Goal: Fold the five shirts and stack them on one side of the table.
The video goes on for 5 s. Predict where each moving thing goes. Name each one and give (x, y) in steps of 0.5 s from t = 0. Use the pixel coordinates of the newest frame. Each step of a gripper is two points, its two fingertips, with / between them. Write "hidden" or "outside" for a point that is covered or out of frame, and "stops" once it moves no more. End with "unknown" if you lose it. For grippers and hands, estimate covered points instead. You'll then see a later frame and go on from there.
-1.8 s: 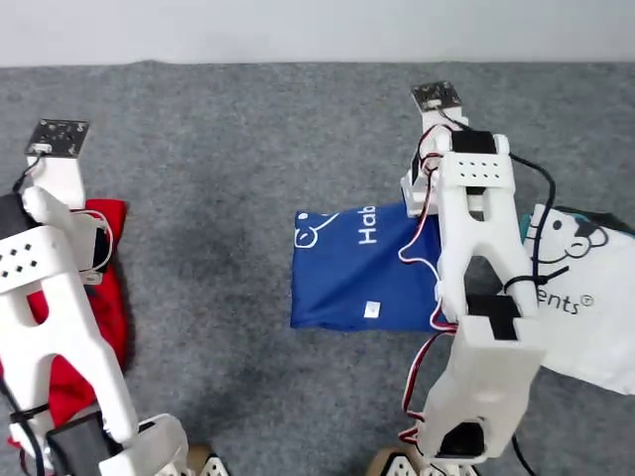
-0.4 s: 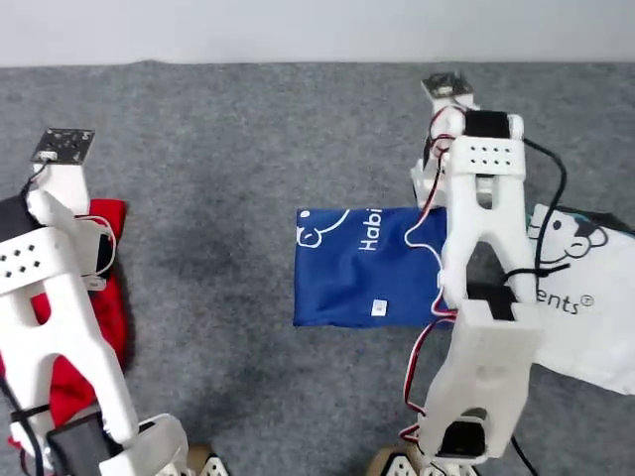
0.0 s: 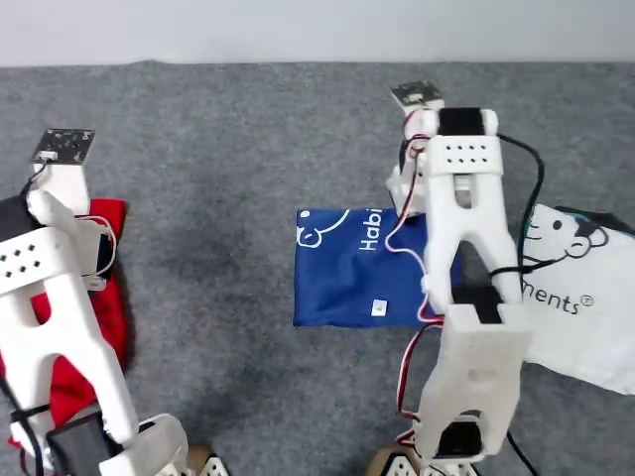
blue folded shirt: (378, 267) (378, 267) (378, 267) (379, 267) (380, 268) (381, 272) (382, 279) (383, 282) (379, 277) (374, 273) (374, 273)
right gripper: (421, 224)/(431, 221) (423, 222)/(433, 219) (428, 203)/(438, 200) (434, 213)/(444, 210) (426, 214)/(436, 210) (426, 238)/(436, 234) (436, 283)/(446, 279) (392, 270)/(401, 266) (337, 244)/(346, 238) (340, 226)/(349, 220) (421, 243)/(431, 239)

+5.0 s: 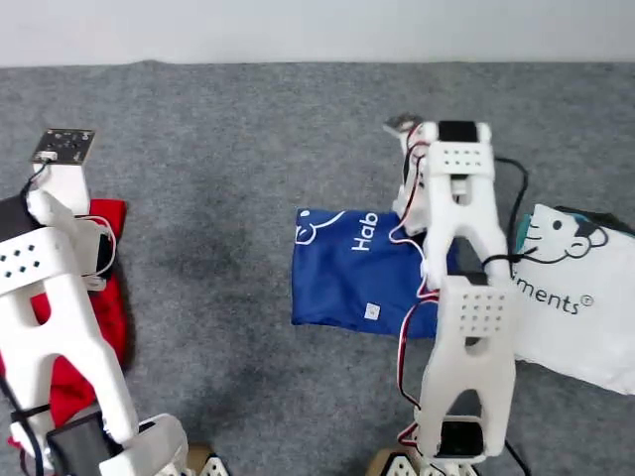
blue folded shirt: (374, 273) (375, 270) (375, 270) (381, 275) (382, 276) (382, 276) (381, 271) (381, 270) (379, 270) (378, 268) (384, 245)
right gripper: (421, 243)/(431, 239) (420, 214)/(430, 210) (421, 245)/(431, 241) (431, 316)/(441, 312) (436, 288)/(446, 284) (437, 254)/(446, 251) (433, 235)/(443, 232) (419, 253)/(451, 250) (396, 274)/(447, 270) (394, 278)/(427, 271) (419, 244)/(440, 233)

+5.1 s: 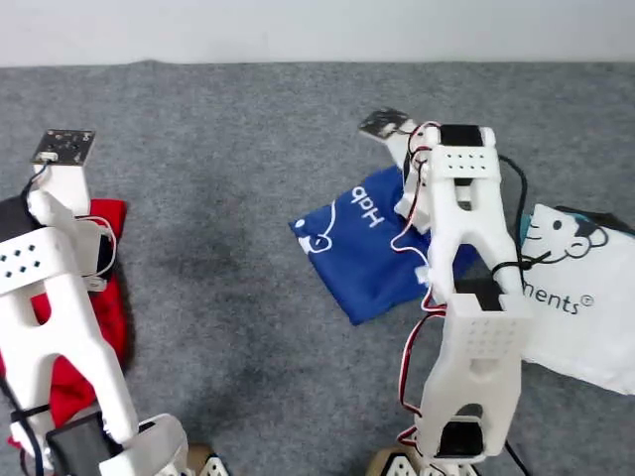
blue folded shirt: (385, 239) (379, 232) (375, 227) (375, 227) (375, 227) (374, 226) (378, 224) (415, 229) (471, 242) (528, 260) (565, 285)
right gripper: (425, 236)/(444, 224) (414, 217)/(443, 208) (402, 204)/(444, 202) (386, 215)/(443, 231) (370, 230)/(429, 251) (373, 242)/(420, 259) (396, 239)/(416, 241) (435, 227)/(446, 224) (492, 248)/(504, 245) (557, 269)/(569, 264) (603, 290)/(616, 285)

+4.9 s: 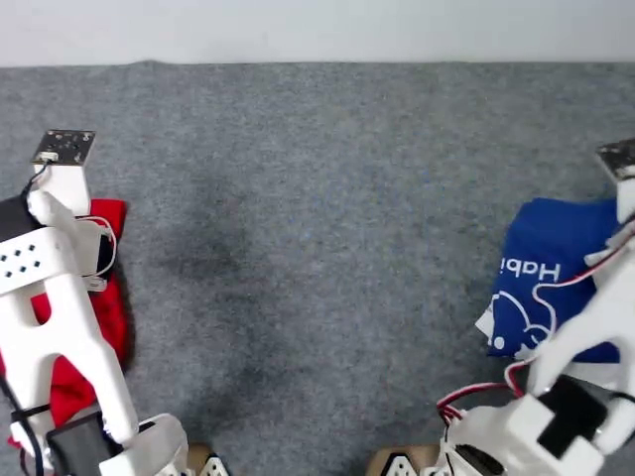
blue folded shirt: (565, 283) (566, 296) (566, 296) (566, 296) (573, 296) stops
red shirt: (62, 312) (62, 312) (62, 312) (62, 312) (62, 312) (62, 312) (62, 312) (62, 312) (63, 311) (68, 304) (127, 318)
left gripper: (79, 267)/(89, 268) (79, 267)/(89, 268) (79, 267)/(89, 268) (79, 267)/(89, 268) (83, 276)/(93, 277) (81, 279)/(94, 281) (64, 295)/(94, 299) (44, 302)/(85, 311) (64, 295)/(83, 300) (114, 257)/(125, 261) (236, 261)/(244, 266)
right gripper: (601, 290)/(612, 285) (608, 294)/(630, 286) (580, 277)/(605, 270) (624, 313)/(633, 309) (613, 318)/(622, 315) (560, 288)/(570, 285) (541, 300)/(551, 297) (550, 341)/(560, 339) (538, 365)/(547, 363) (536, 366)/(546, 364) (533, 368)/(543, 366)

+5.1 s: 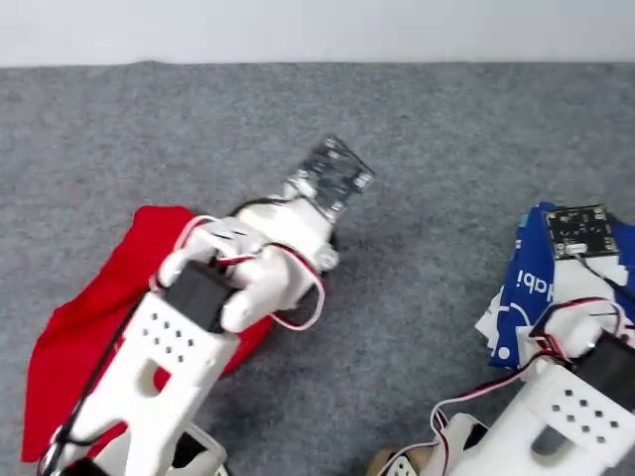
red shirt: (141, 322) (223, 299) (260, 300) (254, 297) (258, 309) (258, 311) (258, 312) (258, 314) (258, 316) (260, 314) (263, 311)
left gripper: (264, 264)/(272, 270) (335, 178)/(343, 184) (353, 196)/(381, 216) (198, 238)/(214, 250) (171, 317)/(181, 325) (173, 328)/(182, 336) stops
right gripper: (532, 369)/(542, 367) (528, 373)/(538, 371) (528, 373)/(538, 371) (491, 351)/(501, 348) (421, 250)/(444, 238) (362, 222)/(385, 210) (336, 238)/(356, 227) (322, 247)/(338, 238) (309, 256)/(320, 249) (319, 240)/(328, 234) (346, 207)/(355, 201)

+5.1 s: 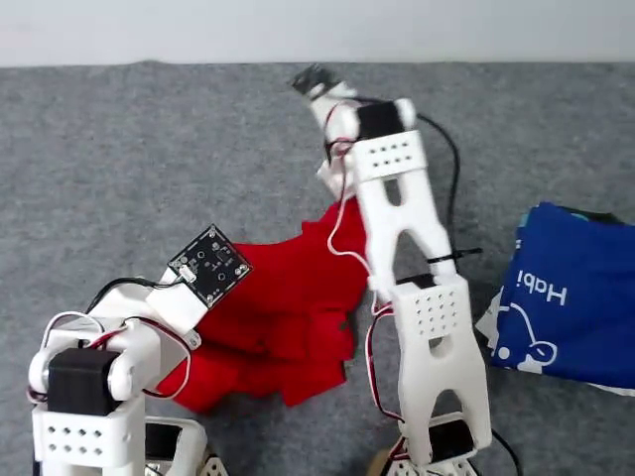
red shirt: (264, 310) (257, 262) (249, 213) (251, 141) (264, 136) (281, 180) (299, 224) (306, 296) (335, 280) (332, 239) (322, 206)
left gripper: (174, 328)/(183, 336) (157, 223)/(166, 230) (140, 118)/(150, 123) (105, 40)/(116, 45) (73, 27)/(85, 30) (45, 53)/(58, 53) (17, 78)/(30, 77) (9, 167)/(31, 166) (98, 175)/(117, 183) (136, 122)/(151, 131) (153, 71)/(165, 79)
right gripper: (351, 200)/(360, 194) (378, 134)/(387, 128) (405, 67)/(414, 61) (423, 23)/(434, 17) (471, 54)/(482, 45) (542, 131)/(551, 117) (613, 208)/(620, 189) (628, 272)/(633, 257) (497, 155)/(508, 145) (454, 85)/(465, 77) (444, 46)/(454, 40)

